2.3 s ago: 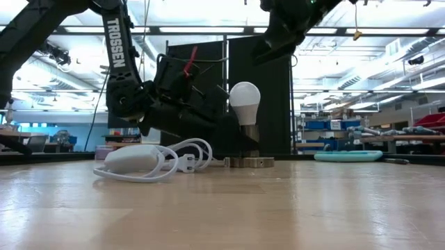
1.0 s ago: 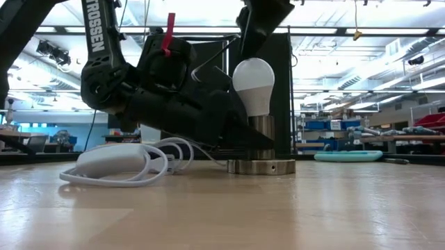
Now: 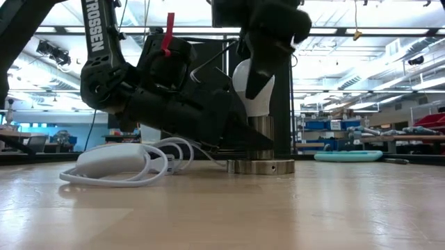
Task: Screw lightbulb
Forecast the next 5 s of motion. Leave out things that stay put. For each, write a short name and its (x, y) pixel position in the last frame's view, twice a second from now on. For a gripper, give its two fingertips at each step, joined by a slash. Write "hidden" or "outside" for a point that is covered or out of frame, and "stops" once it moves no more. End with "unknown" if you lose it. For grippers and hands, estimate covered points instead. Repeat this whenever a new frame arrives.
metal lamp base with socket: (261, 149) (261, 149) (261, 149) (260, 149) (259, 149) (255, 149) (250, 149) (246, 148) stops
robot's left gripper: (265, 151)/(272, 149) (265, 151)/(272, 149) (265, 151)/(272, 150) (265, 152)/(272, 151) (264, 152)/(271, 151) (258, 149)/(268, 148) (249, 145)/(262, 145) (247, 144)/(260, 143) (246, 145)/(260, 144) (247, 143)/(260, 142) (246, 147)/(259, 147)
robot's right gripper: (250, 98)/(243, 97) (250, 107)/(245, 103) (252, 106)/(248, 103) (260, 108)/(256, 105) (262, 109)/(262, 109) (254, 112)/(260, 114) (244, 112)/(257, 116) (233, 108)/(248, 114) (232, 107)/(246, 114) (223, 93)/(237, 101) (236, 32)/(246, 41)

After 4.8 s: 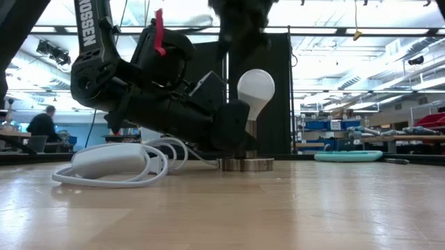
robot's right gripper: (220, 59)/(231, 70) (279, 39)/(289, 44) (292, 89)/(298, 95) (274, 101)/(278, 103) (252, 116)/(253, 116) (253, 123)/(254, 123) (260, 134)/(260, 133) (253, 119)/(254, 119) (249, 106)/(249, 109) (248, 102)/(248, 105) (244, 104)/(247, 109)

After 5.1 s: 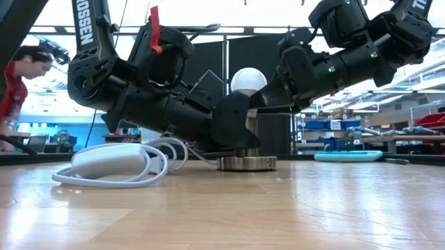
white light bulb: (249, 91) (239, 89) (240, 91) (238, 92) (234, 94) (237, 93) (242, 91) (243, 90) stops
robot's right gripper: (244, 105)/(248, 109) (236, 101)/(241, 106) (237, 106)/(243, 111) (236, 117)/(242, 122) (251, 130)/(254, 130) (245, 106)/(244, 110) (240, 99)/(238, 106) (227, 105)/(228, 110) (228, 108)/(231, 112) (225, 107)/(231, 113) (230, 111)/(237, 114)

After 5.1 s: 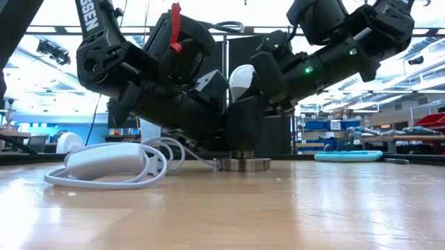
robot's right gripper: (229, 111)/(236, 114) (226, 114)/(235, 120) (230, 108)/(237, 115) (231, 114)/(237, 120) (242, 111)/(245, 116) (254, 109)/(250, 108) (256, 105)/(246, 99) (256, 101)/(242, 95) (253, 108)/(239, 103) (249, 112)/(235, 107) (246, 114)/(233, 109)

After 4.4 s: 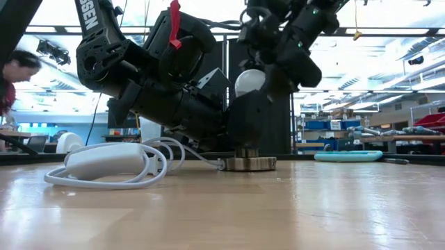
white light bulb: (251, 93) (252, 92) (251, 91) (249, 90) (245, 90) (239, 91) (234, 90) (230, 90) (236, 91) (237, 96) (238, 96)
metal lamp base with socket: (247, 149) (247, 149) (247, 148) (247, 148) (247, 148) (246, 148) (242, 148) stops
robot's left gripper: (244, 150)/(261, 147) (244, 150)/(261, 147) (244, 150)/(261, 147) (244, 150)/(261, 147) (244, 150)/(261, 147) (243, 150)/(260, 147) (238, 148)/(255, 145) (233, 150)/(251, 148) (234, 150)/(251, 148) (235, 152)/(253, 149) (237, 153)/(254, 151)
robot's right gripper: (250, 110)/(235, 105) (246, 114)/(232, 108) (245, 113)/(233, 109) (242, 101)/(233, 101) (242, 119)/(233, 118) (240, 118)/(236, 119) (229, 118)/(235, 120) (225, 124)/(233, 124) (230, 118)/(238, 120) (250, 125)/(252, 123) (273, 120)/(275, 120)

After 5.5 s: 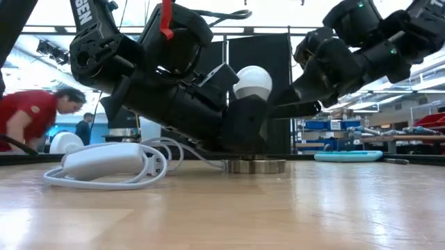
white light bulb: (254, 91) (261, 89) (259, 90) (258, 91) (258, 91) (259, 89) (261, 86) (266, 85) stops
metal lamp base with socket: (254, 149) (266, 150) stops
robot's left gripper: (252, 155)/(267, 156) (263, 159)/(277, 160) (262, 161)/(275, 162) (261, 162)/(274, 164) (261, 161)/(275, 163) (261, 162)/(275, 163) (261, 162)/(275, 163) (261, 161)/(275, 162) stops
robot's right gripper: (273, 102)/(269, 115) (267, 111)/(259, 121) (270, 106)/(261, 117) (277, 112)/(267, 120) (267, 105)/(261, 117) (266, 96)/(259, 109) (280, 89)/(270, 102) (276, 93)/(270, 105) (268, 95)/(261, 105) (270, 90)/(254, 99) (276, 91)/(254, 96)

